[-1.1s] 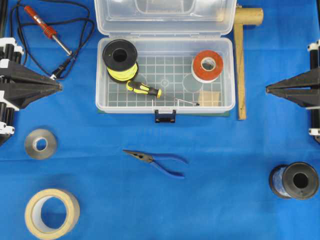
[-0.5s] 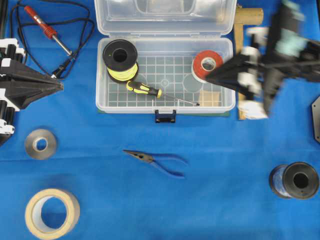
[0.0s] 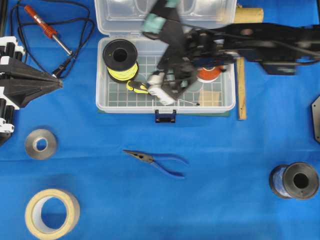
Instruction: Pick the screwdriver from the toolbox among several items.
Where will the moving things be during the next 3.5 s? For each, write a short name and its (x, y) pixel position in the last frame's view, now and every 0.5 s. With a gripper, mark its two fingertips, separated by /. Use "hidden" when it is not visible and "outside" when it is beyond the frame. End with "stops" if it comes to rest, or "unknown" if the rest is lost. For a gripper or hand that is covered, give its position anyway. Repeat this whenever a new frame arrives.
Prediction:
yellow and black screwdriver: (156, 92) (156, 93) (158, 92) (161, 94) (168, 113) (167, 126) (165, 139) (163, 148)
robot's left gripper: (56, 83)/(56, 86) (57, 83)/(56, 87) (56, 83)/(56, 86) (52, 81)/(52, 84) (52, 75)/(52, 79) (53, 72)/(53, 75) (52, 72)/(52, 75) (49, 73)/(49, 76)
robot's right gripper: (144, 87)/(160, 66) (134, 94)/(152, 76) (138, 91)/(147, 82) (136, 79)/(146, 70) (145, 103)/(156, 90) (141, 143)/(150, 131) (141, 151)/(150, 139) (136, 144)/(152, 117)

